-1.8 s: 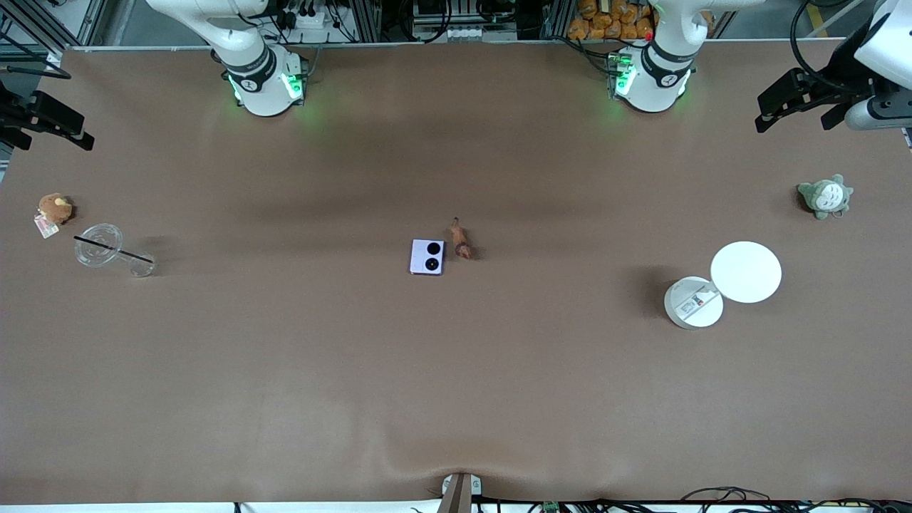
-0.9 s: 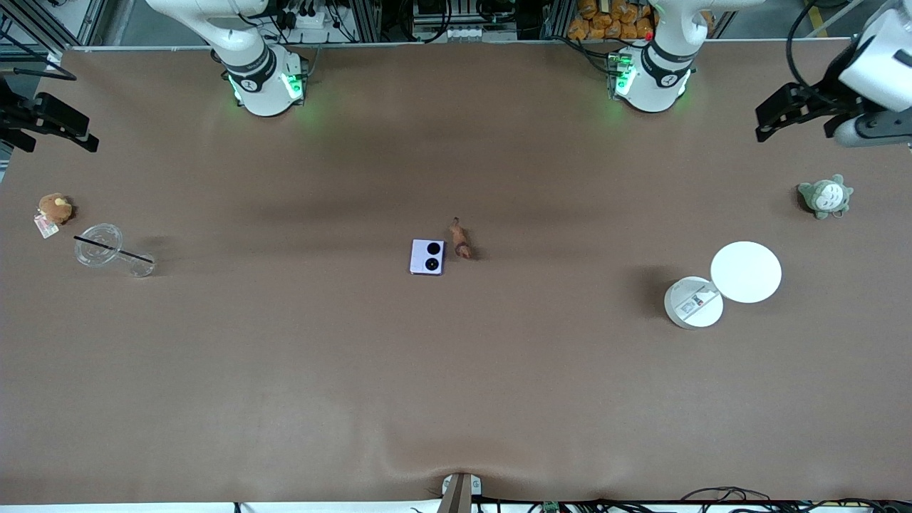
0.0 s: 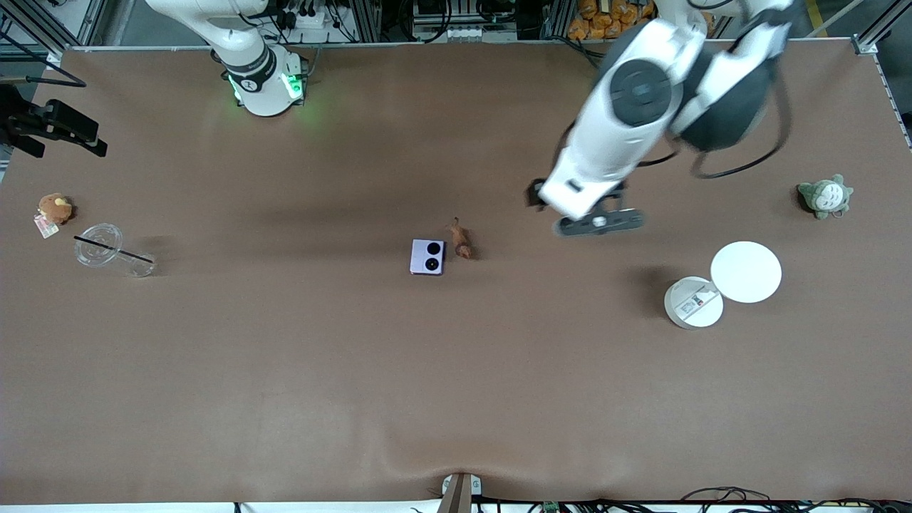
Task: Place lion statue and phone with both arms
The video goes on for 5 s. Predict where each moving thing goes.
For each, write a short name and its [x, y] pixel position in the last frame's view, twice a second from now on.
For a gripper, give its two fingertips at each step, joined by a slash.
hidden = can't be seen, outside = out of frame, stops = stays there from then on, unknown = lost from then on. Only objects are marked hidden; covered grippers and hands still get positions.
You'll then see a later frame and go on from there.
brown lion statue: [460, 239] [460, 239] hidden hidden hidden hidden hidden hidden [664, 303] [654, 300] [647, 295]
robot's left gripper: [538, 209]/[586, 203] [468, 242]/[507, 230] [445, 259]/[477, 244] [450, 261]/[473, 250] [454, 258]/[467, 252] [484, 269]/[498, 264] [575, 299]/[591, 296] [635, 314]/[651, 311] [650, 322]/[666, 321] [640, 317]/[655, 316] [633, 311]/[647, 310]
robot's right gripper: [46, 152]/[104, 151] [48, 154]/[105, 152] [53, 158]/[110, 156] [84, 179]/[140, 175] [76, 186]/[131, 181] [75, 186]/[130, 181] [73, 185]/[129, 181] [74, 185]/[130, 181] [75, 186]/[131, 179] [71, 187]/[128, 179] [54, 187]/[111, 177]

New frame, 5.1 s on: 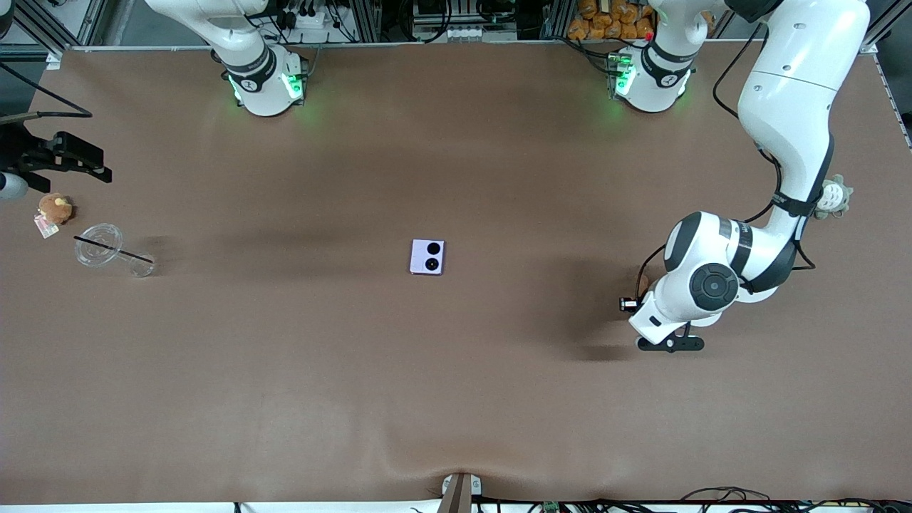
lavender flip phone: [428, 256] [428, 256] [428, 256] [428, 256] [428, 256] [428, 256] [428, 256] [428, 256] [428, 256] [401, 268] [293, 297]
robot's left gripper: [632, 310]/[647, 309] [627, 309]/[653, 309] [626, 307]/[666, 305] [624, 298]/[666, 295] [643, 276]/[691, 272] [652, 253]/[704, 248] [672, 224]/[727, 216] [689, 217]/[744, 206] [713, 218]/[770, 205] [737, 222]/[792, 210] [784, 212]/[844, 204]
robot's right gripper: [52, 187]/[109, 177] [44, 187]/[101, 177] [94, 201]/[146, 189] [259, 254]/[304, 249] [349, 262]/[390, 262] [391, 268]/[429, 267] [406, 256]/[442, 256] [407, 259]/[442, 259] [407, 260]/[442, 260] [398, 266]/[429, 268] [265, 306]/[300, 304]

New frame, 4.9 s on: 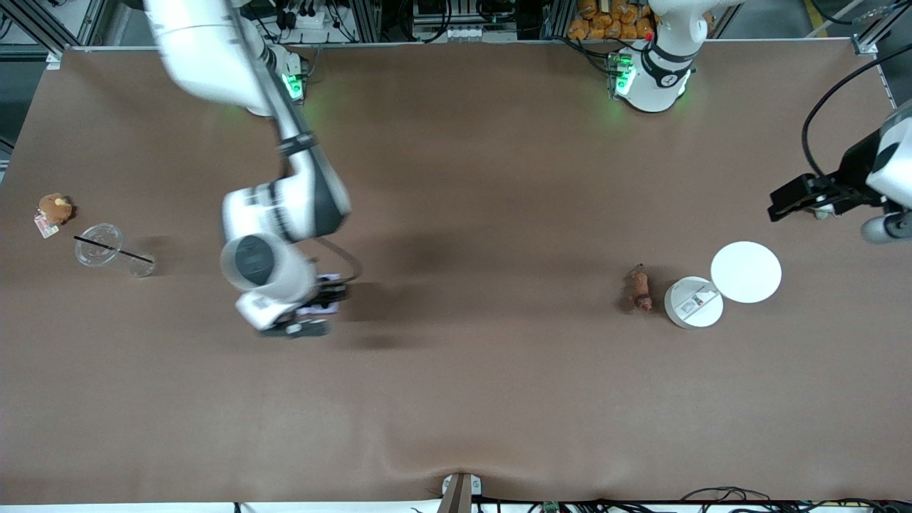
lavender flip phone: [322, 294] [197, 308] [188, 289] [180, 272] stops
robot's left gripper: [776, 217]/[835, 209] [786, 189]/[849, 180] [815, 169]/[876, 164] [806, 164]/[868, 160] [799, 156]/[861, 152] [781, 150]/[843, 146] [787, 150]/[848, 144] [788, 150]/[848, 144] [792, 149]/[853, 143] [791, 149]/[852, 143] [781, 143]/[842, 136]
robot's right gripper: [299, 298]/[334, 297] [181, 312]/[215, 309] [159, 302]/[189, 298] [168, 273]/[196, 272] [165, 272]/[197, 270] [132, 310]/[171, 303] [86, 267]/[136, 252] [49, 178]/[105, 167] [41, 158]/[100, 150] [45, 143]/[102, 143] [43, 143]/[100, 143]

